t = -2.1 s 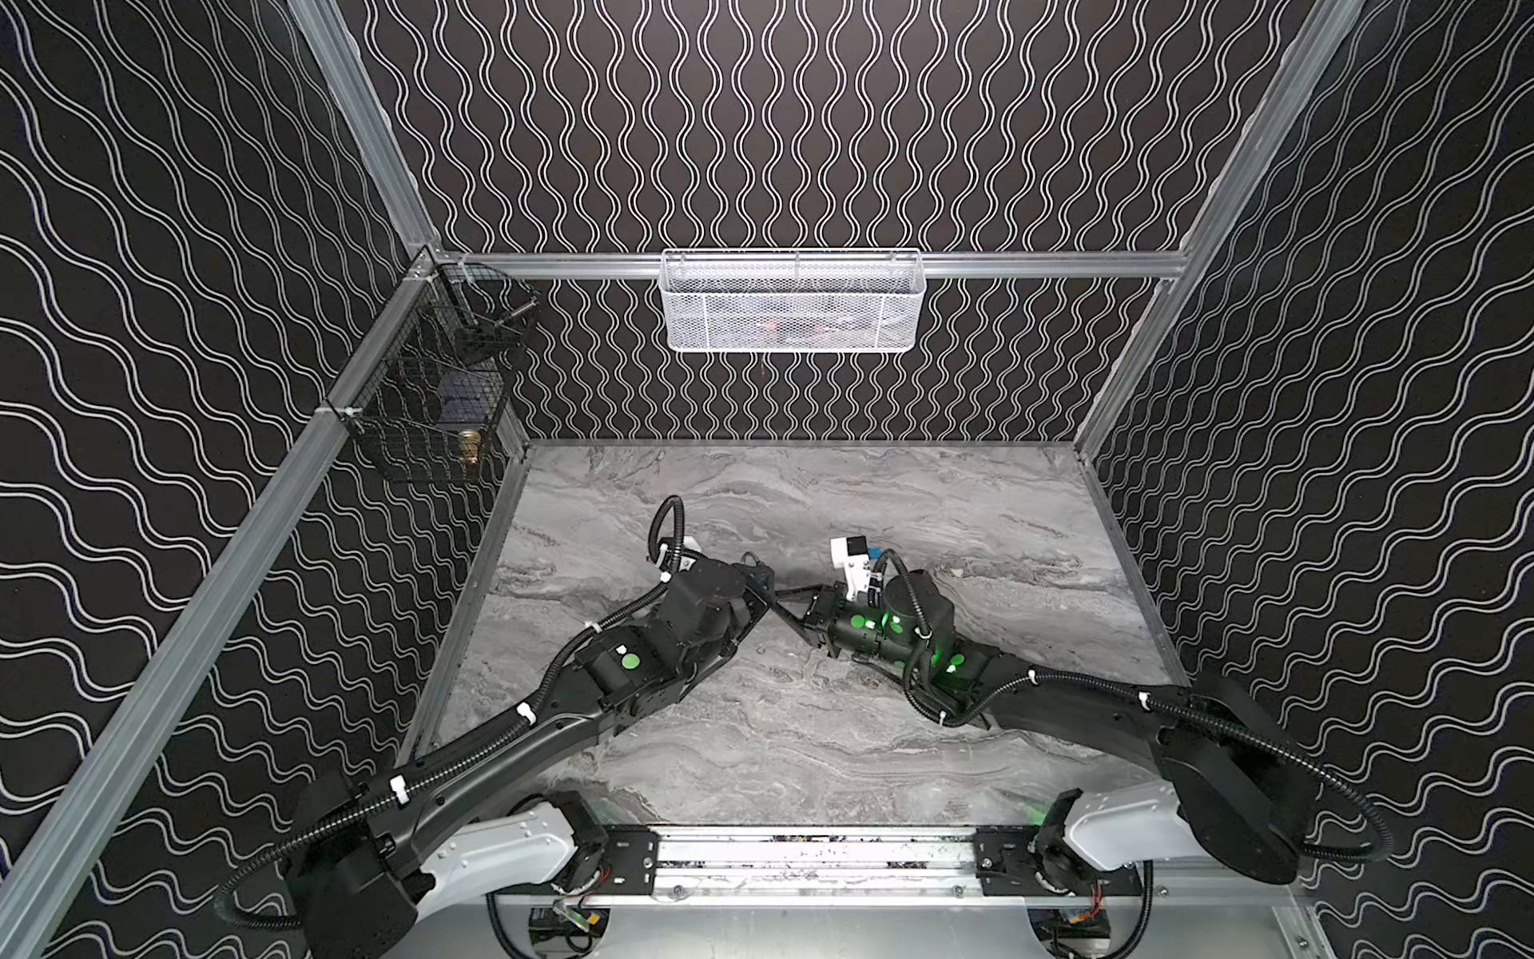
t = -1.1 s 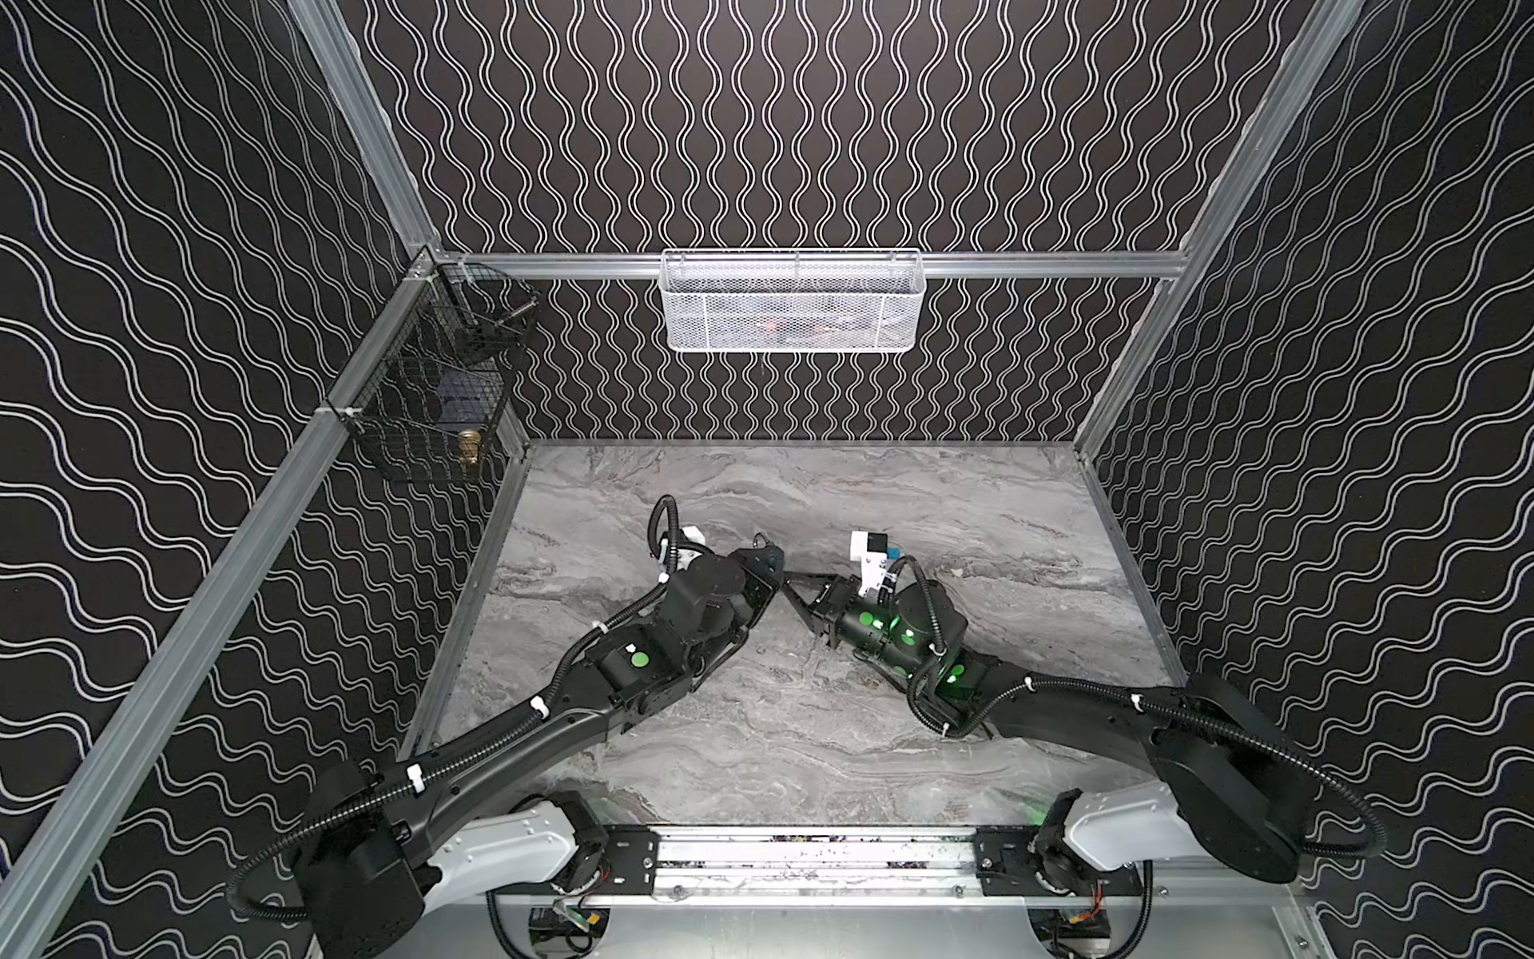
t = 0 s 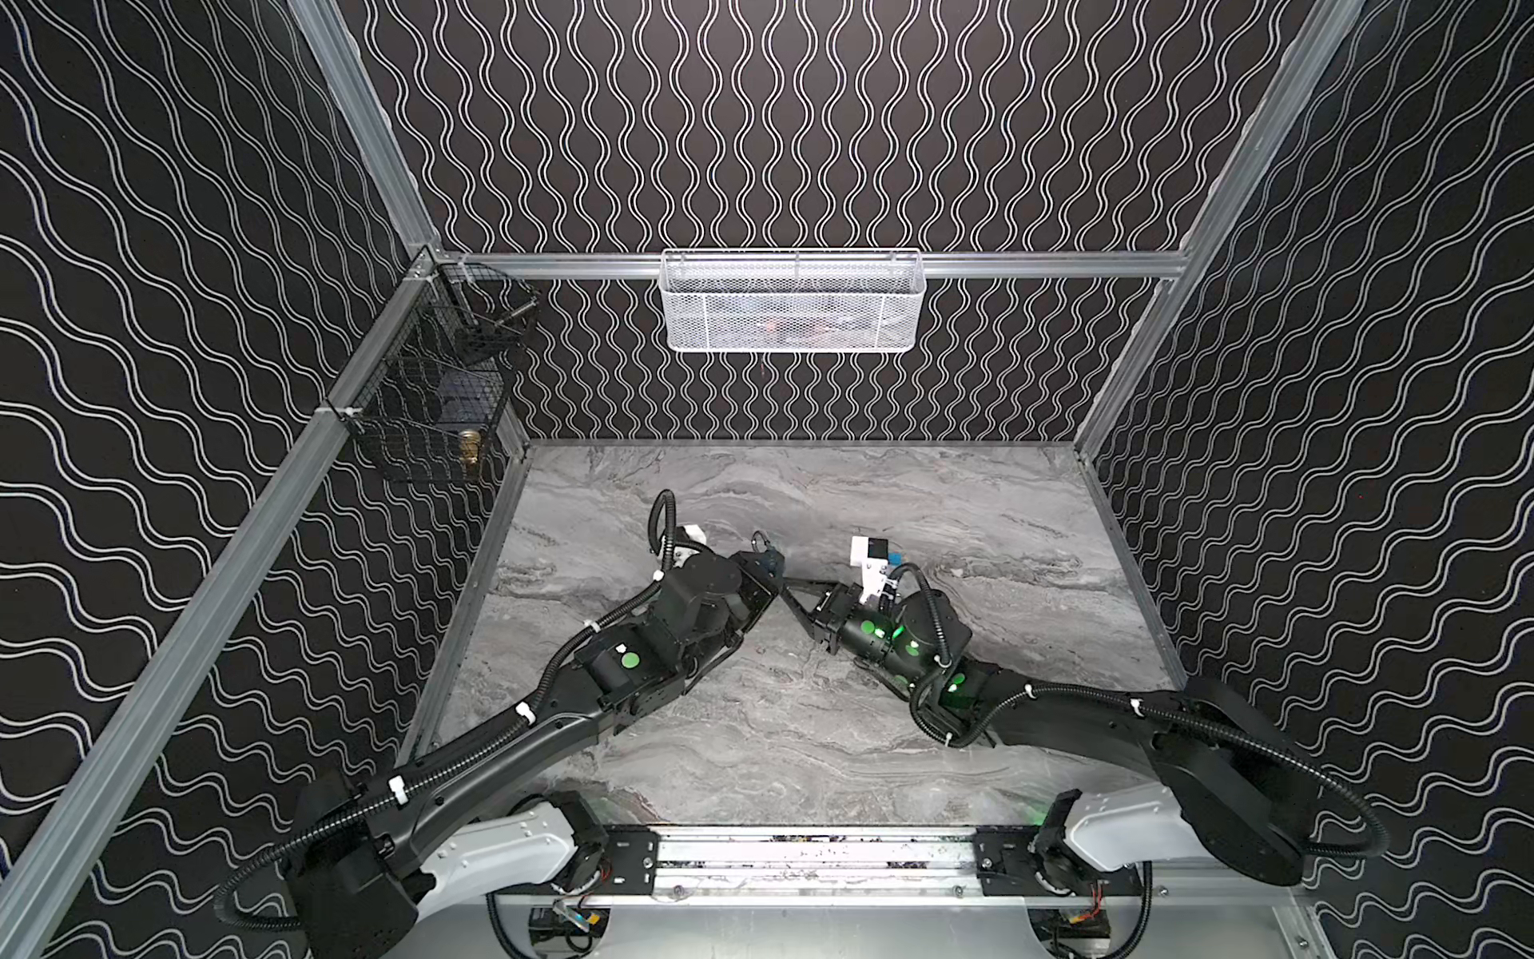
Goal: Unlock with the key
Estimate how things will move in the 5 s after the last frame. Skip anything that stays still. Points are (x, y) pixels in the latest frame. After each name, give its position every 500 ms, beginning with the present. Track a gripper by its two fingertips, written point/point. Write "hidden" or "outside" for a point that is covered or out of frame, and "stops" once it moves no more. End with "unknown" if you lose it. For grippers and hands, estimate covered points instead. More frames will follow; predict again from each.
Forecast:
blue padlock: (767, 556) (739, 576) (716, 611) (724, 619) (726, 621) (726, 623) (729, 631) hidden hidden hidden hidden
robot's left gripper: (769, 574)/(781, 557) (733, 590)/(752, 577) (707, 621)/(730, 627) (717, 614)/(739, 625) (715, 617)/(737, 629) (716, 619)/(738, 631) (712, 638)/(735, 645) (706, 670)/(729, 675) (700, 677)/(723, 681) (699, 684)/(721, 688) (689, 684)/(732, 690)
robot's right gripper: (776, 584)/(776, 585) (776, 603)/(783, 607) (777, 570)/(801, 572) (729, 586)/(765, 583) (733, 583)/(773, 576) (752, 599)/(792, 589) (781, 607)/(820, 599) (785, 623)/(821, 620) stops

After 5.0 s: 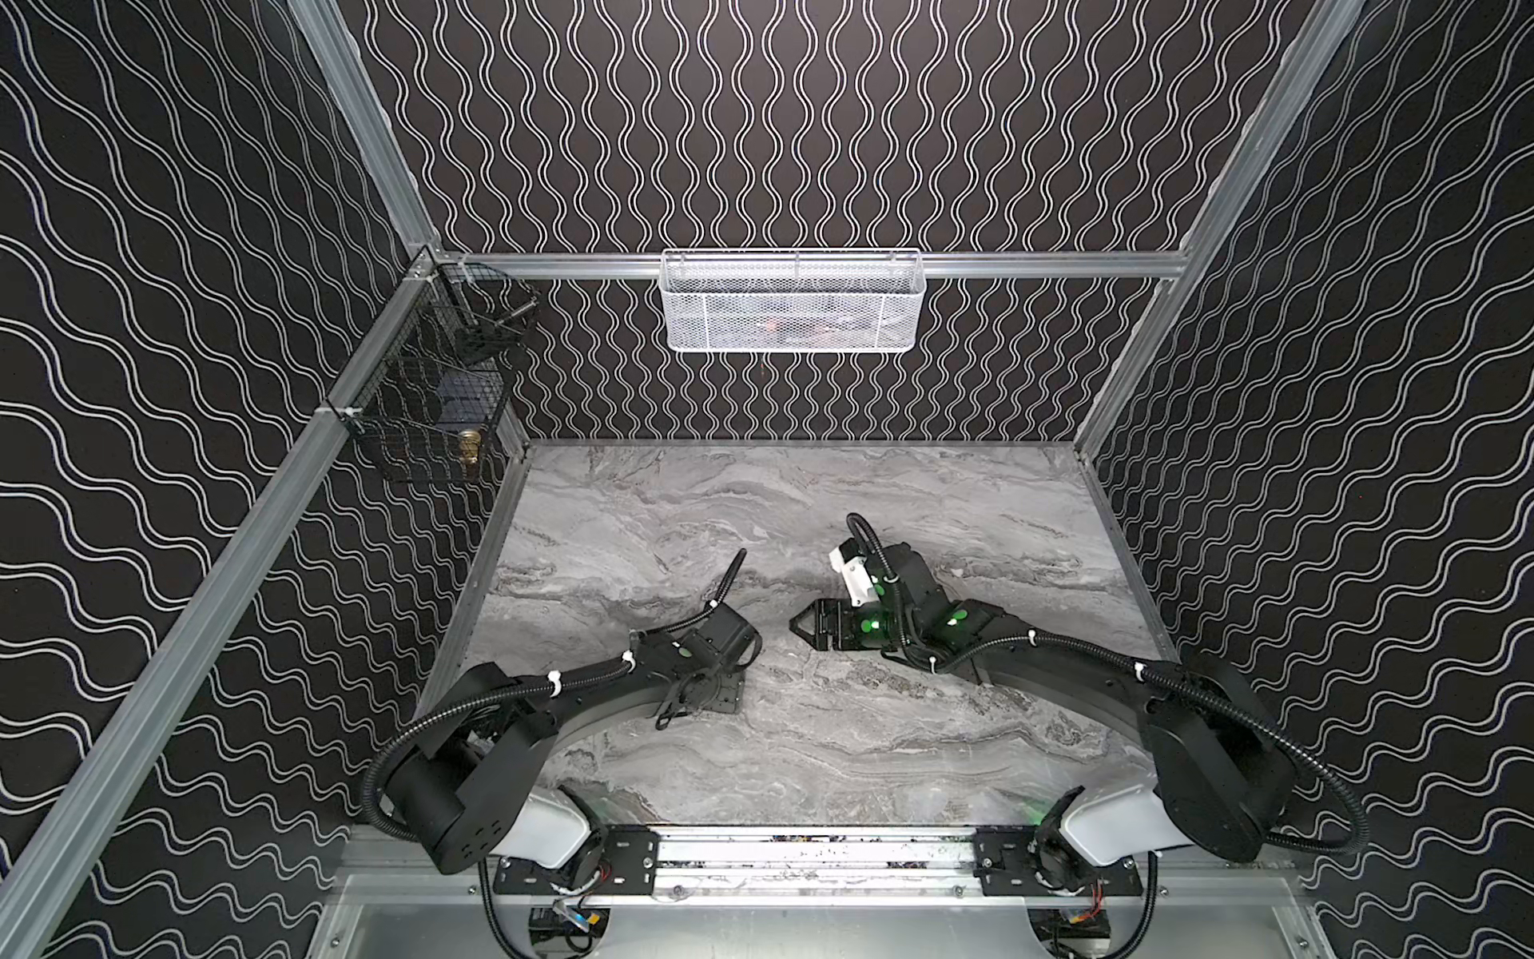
robot's left gripper: (689, 684)/(732, 690) (685, 672)/(741, 676) (685, 639)/(746, 639) (683, 622)/(744, 619) (682, 611)/(743, 607) (683, 606)/(743, 599) (674, 603)/(732, 592) (675, 619)/(732, 604) (692, 625)/(746, 608) stops
robot's right gripper: (791, 626)/(827, 626) (792, 616)/(829, 617) (819, 604)/(861, 608) (832, 600)/(873, 611) (832, 598)/(870, 611) (824, 596)/(862, 609) (784, 604)/(822, 609) (778, 612)/(816, 612) (814, 618)/(843, 615) (817, 626)/(839, 622) (822, 628)/(839, 624)

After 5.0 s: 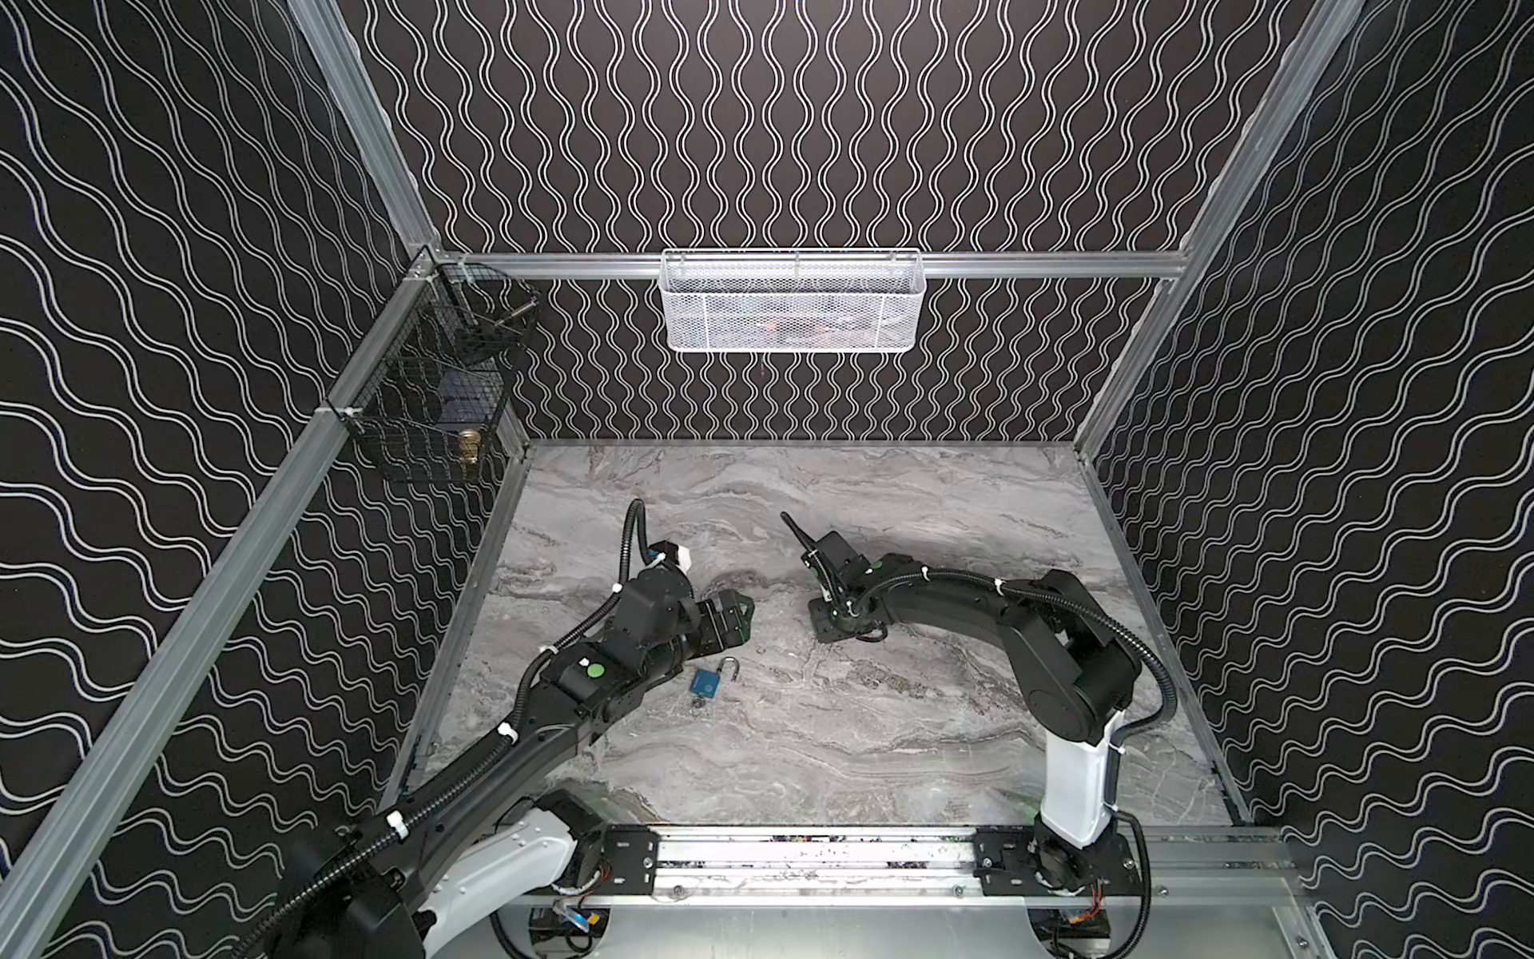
robot's left gripper: (699, 617)/(752, 603) (703, 615)/(756, 601) (703, 615)/(756, 601) (700, 612)/(752, 597) (705, 615)/(755, 597) (725, 615)/(761, 582) (719, 590)/(761, 565) (720, 601)/(757, 569) (737, 587)/(754, 539) stops
robot's right gripper: (822, 628)/(839, 624) (822, 625)/(834, 622) (826, 622)/(830, 620) (828, 617)/(829, 617) (821, 615)/(822, 615) (817, 604)/(818, 603) (813, 592)/(814, 592) (808, 592)/(808, 592) (763, 590)/(764, 590) (739, 583)/(740, 582) (740, 586)/(741, 585)

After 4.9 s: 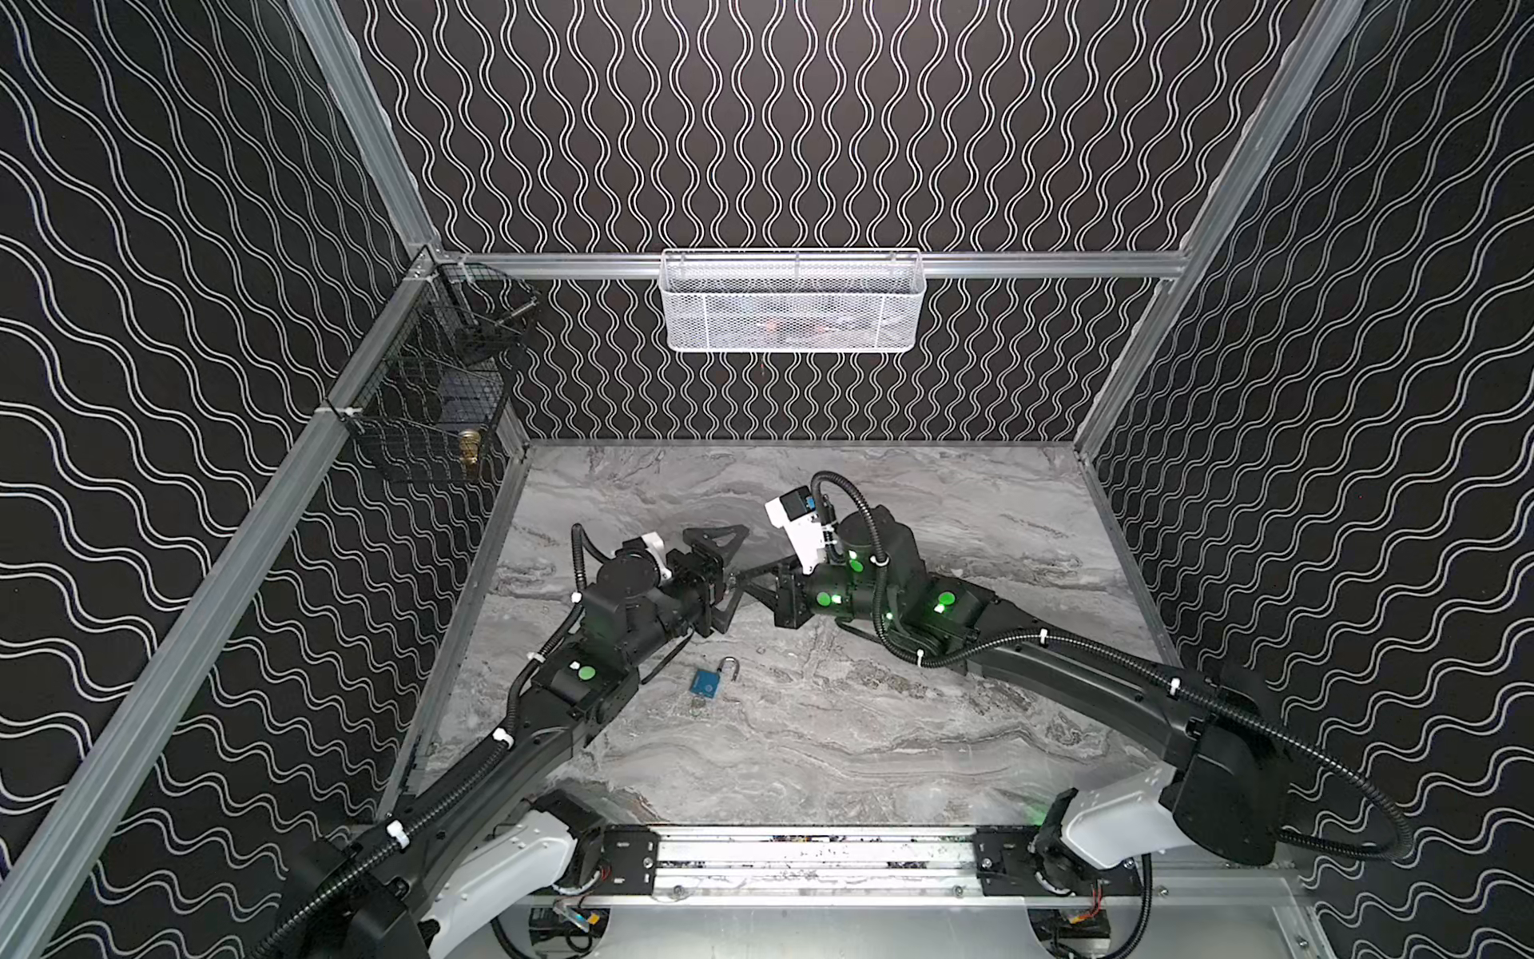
small silver key: (733, 578) (739, 583) (739, 588) (744, 584) (745, 580) (745, 580) (745, 580) hidden hidden (781, 567) (777, 562)
robot's left gripper: (745, 579)/(746, 530) (742, 573)/(742, 534) (741, 568)/(741, 540) (741, 563)/(742, 546) (744, 561)/(744, 552) (746, 559)/(746, 554) (746, 556)/(746, 555) (755, 556)/(756, 555) (778, 536)/(778, 536) (792, 527)/(792, 527) (790, 523)/(791, 523)
robot's right gripper: (737, 581)/(738, 581) (747, 590)/(749, 590) (746, 597)/(746, 596) (752, 592)/(753, 591) (755, 588)/(755, 587) (752, 591)/(753, 590) (753, 590)/(755, 589) (775, 587)/(793, 572) (788, 569)/(797, 570) (787, 571)/(790, 570) (776, 575)/(776, 573)

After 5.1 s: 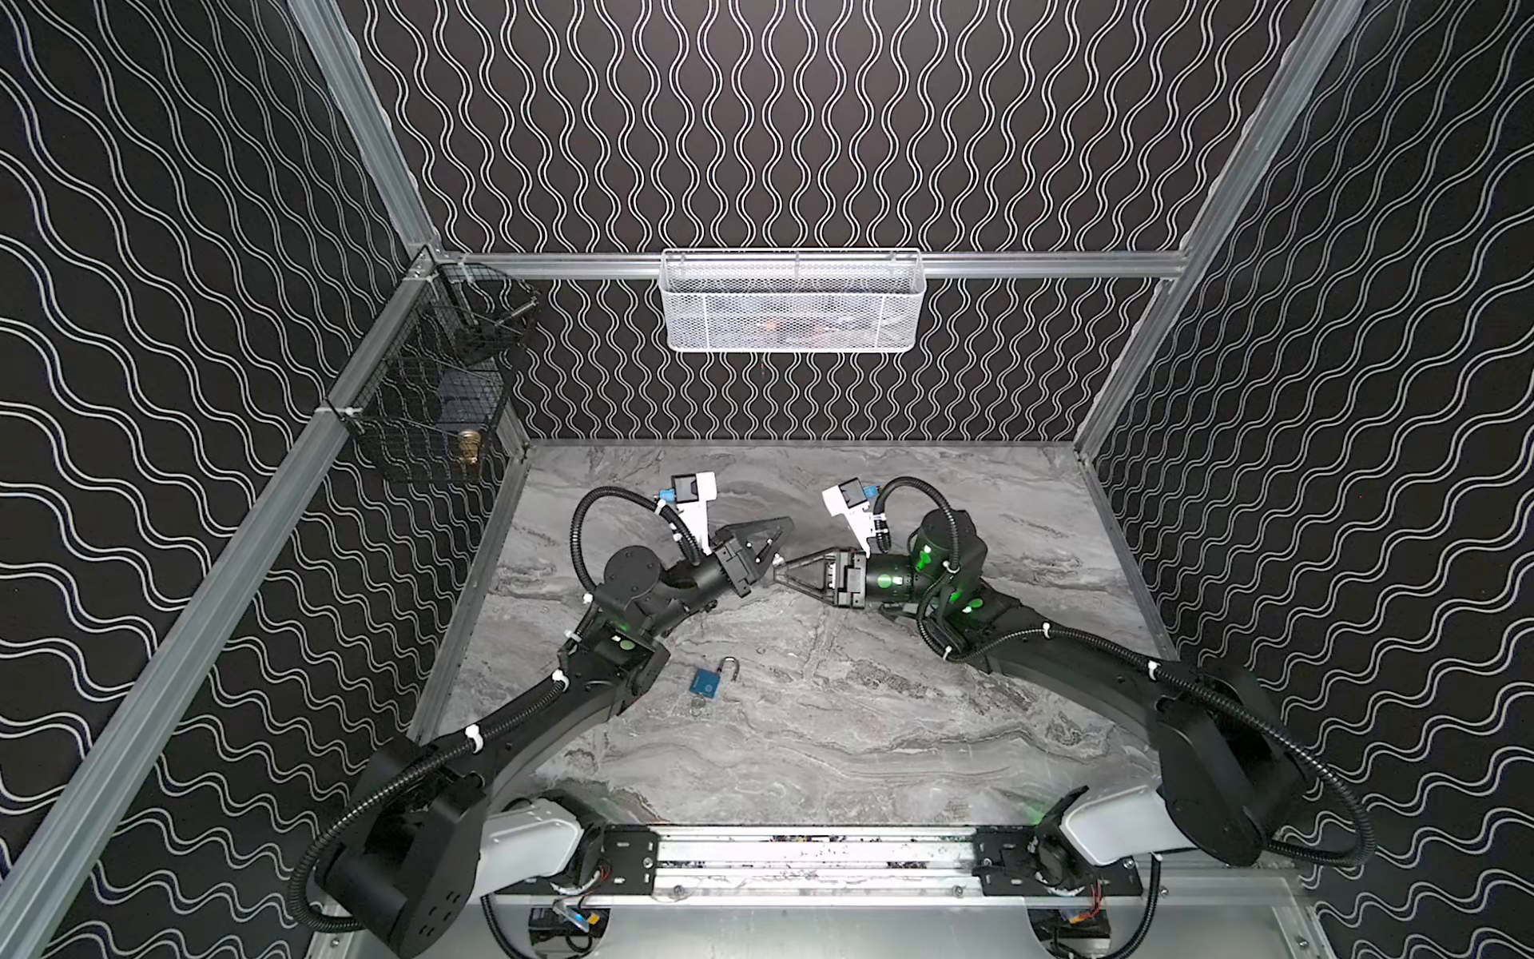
small silver key: (777, 561) (777, 561) (782, 558) (818, 565) (878, 589) hidden hidden hidden hidden hidden hidden
robot's left gripper: (790, 523)/(791, 523) (790, 522)/(791, 522) (790, 521)/(792, 522) (767, 513)/(790, 513) (816, 572)/(855, 573) (864, 595)/(905, 608) (874, 601)/(908, 616) (876, 603)/(905, 617) (876, 605)/(894, 614) (825, 632)/(844, 637) (774, 670)/(797, 670)
robot's right gripper: (775, 574)/(775, 572) (773, 569)/(773, 568) (775, 567)/(775, 567) (812, 580)/(812, 580) (882, 605)/(883, 605) (928, 626)/(929, 627) (939, 627)/(940, 628) (941, 623)/(942, 624) (938, 626)/(939, 627) (913, 637)/(913, 638) (877, 651)/(878, 652)

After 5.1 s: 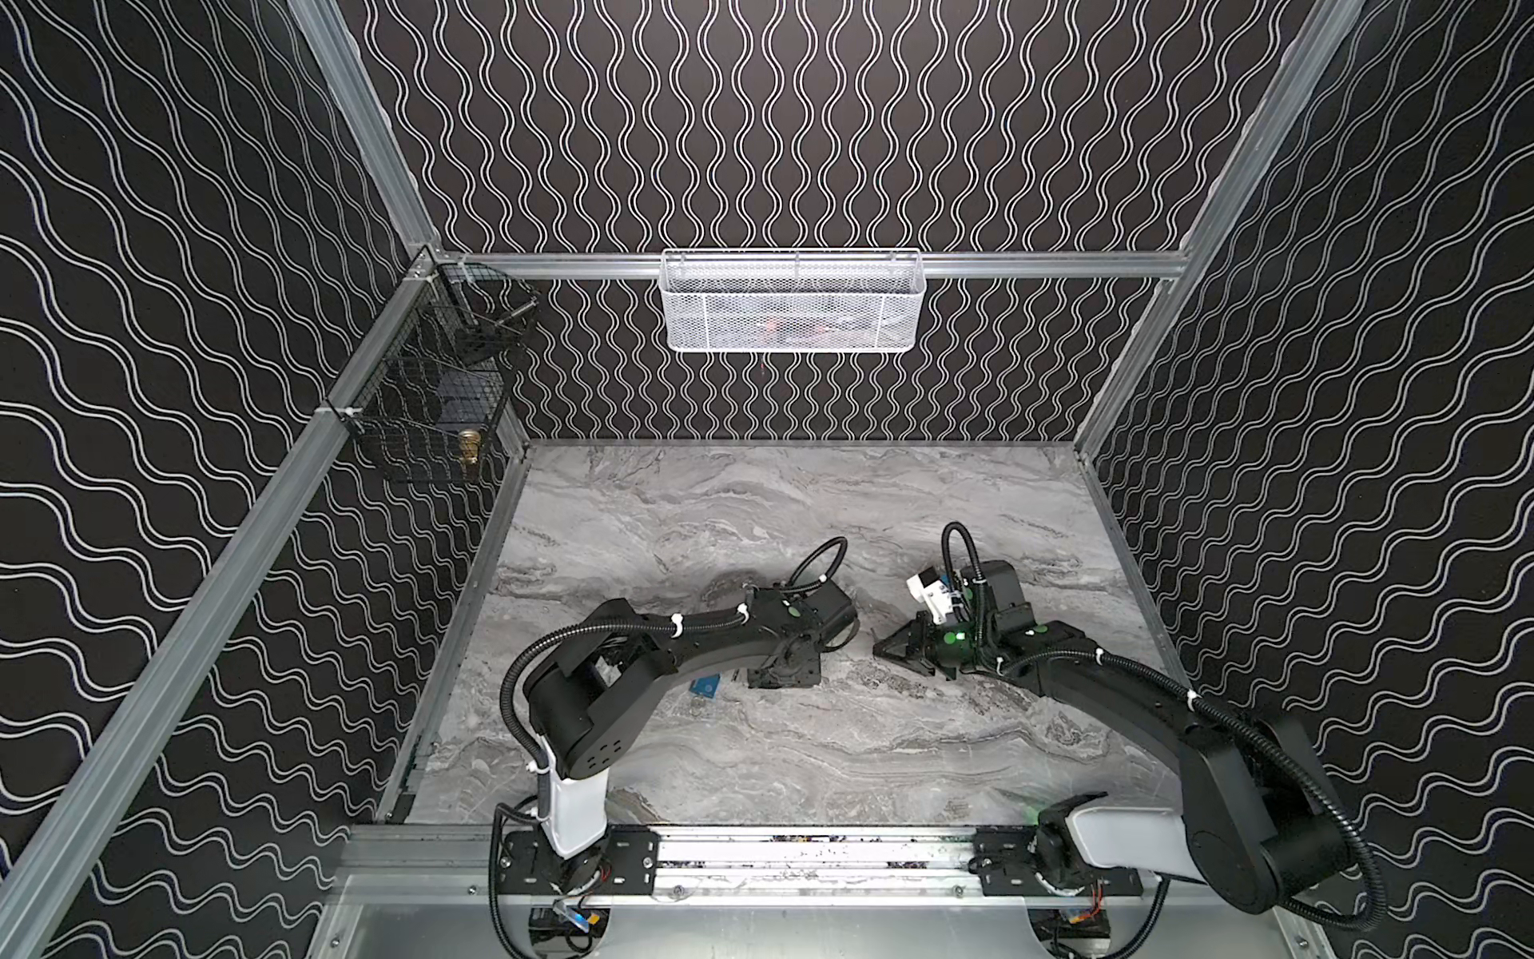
robot's left gripper: (770, 673)/(796, 673) (772, 675)/(803, 674) (774, 675)/(802, 674) (772, 678)/(797, 677) (776, 675)/(796, 674) (776, 657)/(795, 654) (760, 633)/(779, 625) stops
robot's right gripper: (874, 651)/(875, 652) (871, 649)/(872, 650) (869, 650)/(870, 651) (868, 650)/(869, 651) (867, 648)/(868, 649) (863, 644)/(863, 644) (826, 675)/(827, 676) (782, 676)/(783, 676) (775, 668)/(776, 669) stops

